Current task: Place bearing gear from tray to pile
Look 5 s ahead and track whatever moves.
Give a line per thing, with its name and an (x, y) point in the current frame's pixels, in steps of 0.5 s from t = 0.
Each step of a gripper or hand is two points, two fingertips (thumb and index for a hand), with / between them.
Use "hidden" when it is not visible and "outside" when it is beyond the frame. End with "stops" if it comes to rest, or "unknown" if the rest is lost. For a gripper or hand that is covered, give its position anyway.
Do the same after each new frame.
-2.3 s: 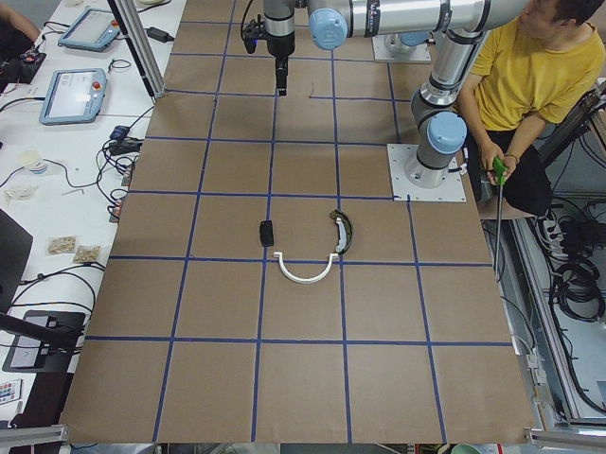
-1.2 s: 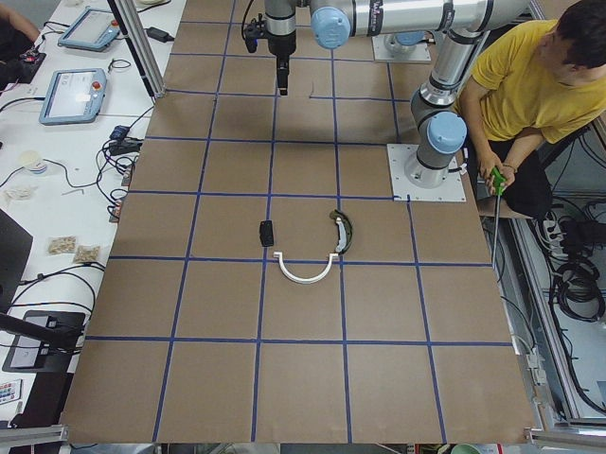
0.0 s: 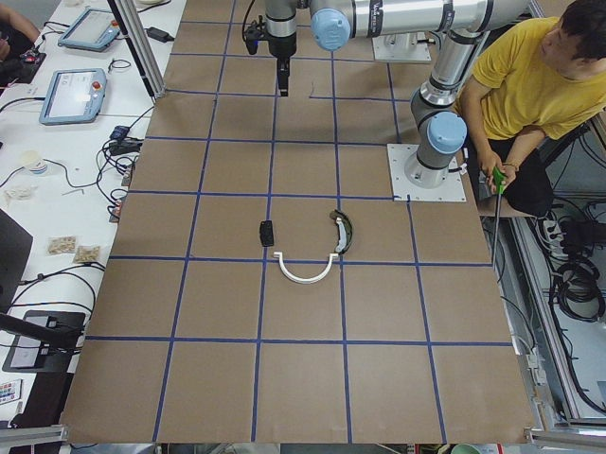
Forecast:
hand on the right: (503, 175)/(497, 186) (502, 174)/(497, 186) (501, 174)/(496, 186) (500, 175)/(495, 187) (511, 152)/(508, 158) (521, 129)/(522, 128) (532, 106)/(535, 99) stops
robot's right gripper: outside outside outside outside outside outside outside outside outside (279, 30)/(279, 26) (297, 74)/(298, 70)

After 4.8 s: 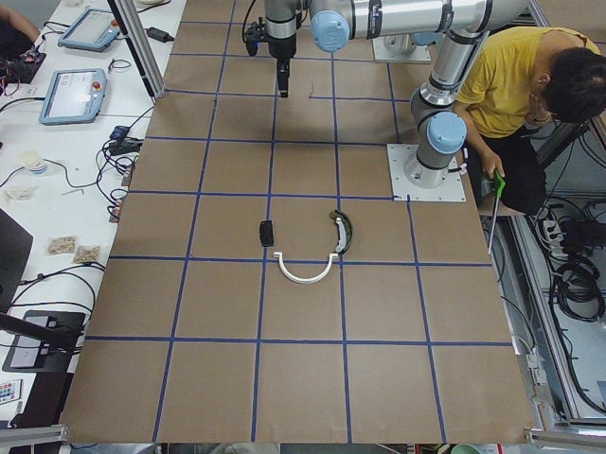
robot's left gripper: (285, 98)/(286, 78) (285, 98)/(286, 78) (282, 98)/(283, 79) (279, 101)/(280, 82) (279, 96)/(282, 79) (283, 100)/(287, 84) (285, 107)/(288, 92) (286, 111)/(290, 96) (289, 110)/(293, 97) stops
robot's right gripper: (290, 56)/(290, 53) (298, 90)/(299, 87) (289, 94)/(291, 89) (269, 48)/(270, 38) outside outside outside outside outside outside outside

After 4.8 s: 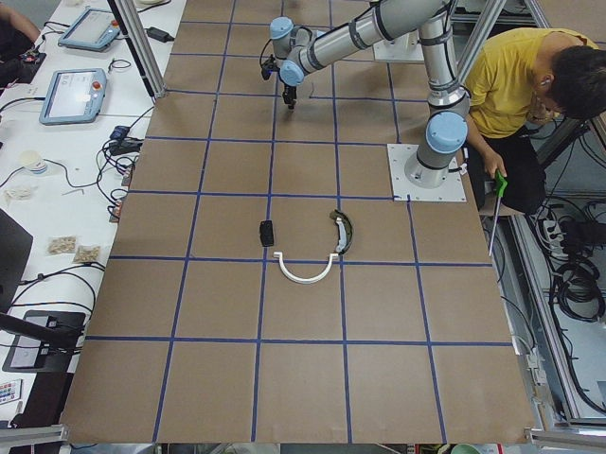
small black bearing gear: (292, 102) (289, 103) (287, 103) hidden hidden hidden hidden hidden (293, 239) stops
hand on the right: (535, 106)/(537, 97) (534, 106)/(536, 97) (534, 106)/(535, 99) (535, 113)/(533, 114) (536, 120)/(531, 130) (539, 123)/(535, 137) (545, 119)/(548, 129) (552, 116)/(561, 120) (551, 112)/(562, 115) (549, 109)/(558, 112) (548, 109)/(557, 111)
robot's left gripper: (292, 109)/(294, 100) (292, 107)/(294, 103) (287, 107)/(288, 104) (264, 135)/(264, 130) (270, 195)/(271, 189) (288, 232)/(287, 225) (293, 241)/(292, 234) (296, 247)/(294, 230) (274, 223)/(275, 200) (253, 157)/(256, 138) (264, 115)/(267, 99)
robot's right gripper: outside outside (293, 27)/(292, 25) (290, 64)/(289, 61) (291, 91)/(292, 88) (282, 82)/(285, 70) (275, 10)/outside outside outside outside outside

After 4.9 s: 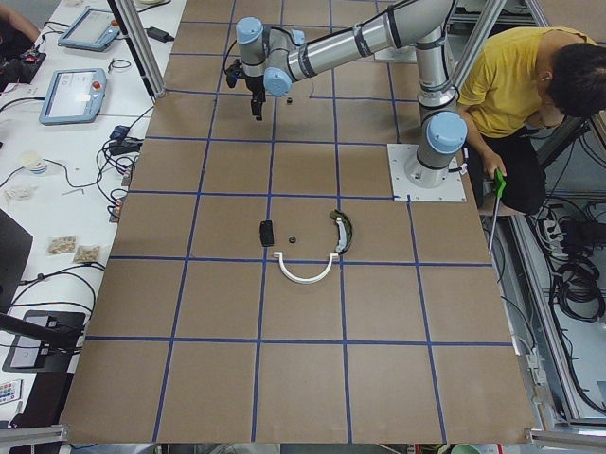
small black bearing gear: (289, 100) (289, 100) (289, 100) (289, 100) (289, 100) (281, 106) (268, 115) (262, 167) hidden hidden hidden
hand on the right: (548, 109)/(557, 111) (548, 109)/(555, 110) (546, 108)/(551, 107) (544, 106)/(544, 102) (541, 105)/(537, 97) (540, 105)/(536, 97) (542, 107)/(539, 99) (559, 103)/(568, 100) (566, 111)/(574, 114) (566, 125)/(567, 136) (553, 133)/(554, 145)
robot's left gripper: (260, 120)/(264, 103) (277, 106)/(280, 90) (285, 106)/(289, 91) (287, 109)/(290, 95) (288, 107)/(290, 100) (287, 106)/(288, 102) (268, 120)/(268, 116) (256, 169)/(257, 164) (277, 217)/(277, 211) (292, 234)/(292, 227) (294, 235)/(294, 229)

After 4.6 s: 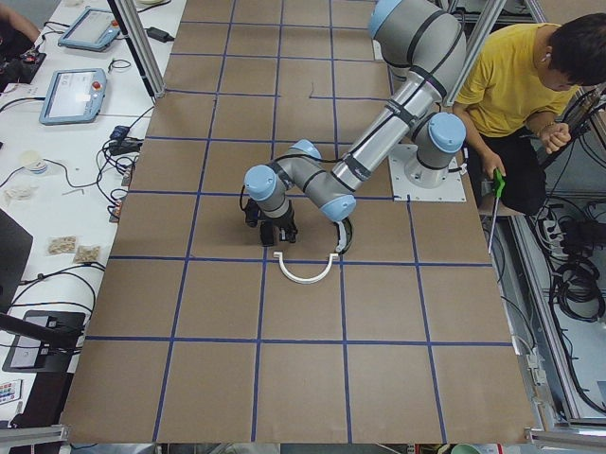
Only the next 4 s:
hand on the right: (566, 129)/(565, 142) (548, 135)/(550, 146) (529, 142)/(534, 150) (525, 149)/(532, 157) (533, 157)/(541, 164) (541, 165)/(550, 172) (540, 173)/(552, 181) (532, 180)/(546, 189) (524, 188)/(540, 198)
robot's left gripper: (293, 235)/(293, 228) (294, 235)/(294, 229) (294, 236)/(294, 227) (293, 237)/(294, 223) (290, 233)/(291, 216) (269, 201)/(271, 179) (261, 128)/(263, 108) (278, 97)/(281, 77) (289, 95)/(292, 75)

